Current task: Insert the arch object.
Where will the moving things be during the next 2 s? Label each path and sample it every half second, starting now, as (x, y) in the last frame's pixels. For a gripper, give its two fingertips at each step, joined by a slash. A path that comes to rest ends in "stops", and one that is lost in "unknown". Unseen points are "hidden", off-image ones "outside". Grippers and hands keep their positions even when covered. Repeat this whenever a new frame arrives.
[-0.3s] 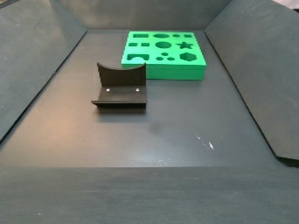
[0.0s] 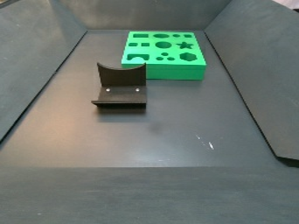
green arch block: hidden hidden (138, 24) (134, 39) (138, 40)
robot gripper: outside outside (125, 21)/(151, 21) (121, 37)/(147, 37) (125, 38)/(150, 38)

